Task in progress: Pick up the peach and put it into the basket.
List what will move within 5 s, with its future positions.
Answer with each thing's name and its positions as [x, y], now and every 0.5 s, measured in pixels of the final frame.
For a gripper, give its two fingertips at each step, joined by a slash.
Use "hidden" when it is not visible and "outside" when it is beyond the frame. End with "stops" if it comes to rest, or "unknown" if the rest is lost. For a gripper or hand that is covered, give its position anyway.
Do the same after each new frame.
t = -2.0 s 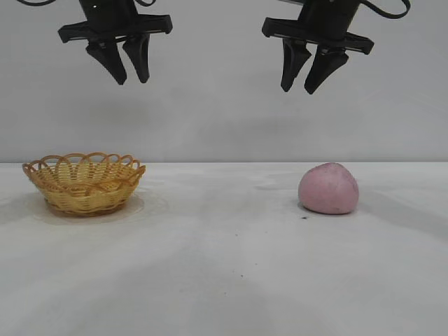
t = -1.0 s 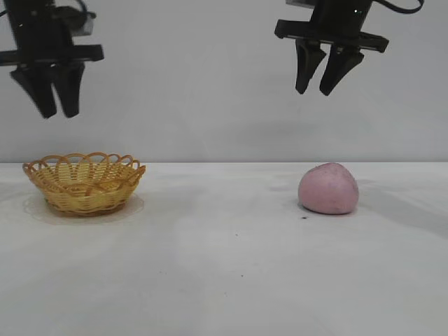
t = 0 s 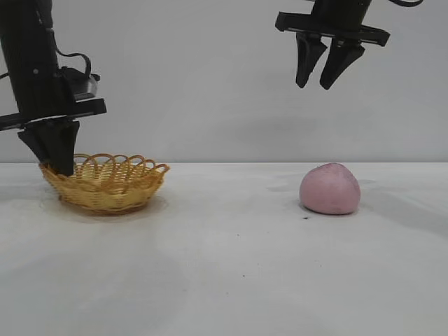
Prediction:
yellow wicker basket: [105, 183] [153, 175] [158, 188] stops
left gripper: [56, 175]/[69, 175] [82, 178]/[91, 166] [83, 195]/[94, 174] [64, 183]/[114, 156] [5, 150]/[13, 146] outside outside outside outside outside outside
right gripper: [301, 87]/[326, 89] [297, 85]/[321, 88] [297, 85]/[322, 87] [297, 85]/[322, 87] [296, 85]/[321, 87] [297, 85]/[322, 87] [295, 84]/[320, 87] [293, 83]/[318, 86] [293, 83]/[317, 87] [293, 90]/[318, 93] [312, 115]/[338, 118]

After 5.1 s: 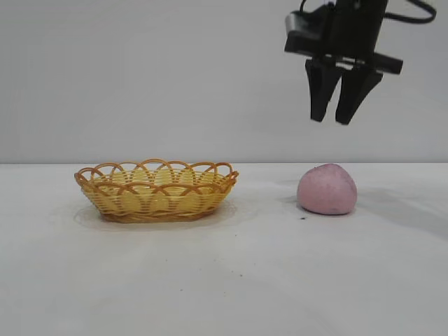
pink peach: [328, 189] [315, 176] [267, 129] [179, 131] [175, 151] [171, 170] [168, 181] stops
right gripper: [316, 121]/[342, 124] [293, 148]/[316, 150] [264, 113]/[273, 111] [180, 110]/[189, 108] [242, 102]/[259, 101] [304, 94]/[329, 94] [396, 90]/[426, 91] [411, 46]/[441, 47] outside outside outside

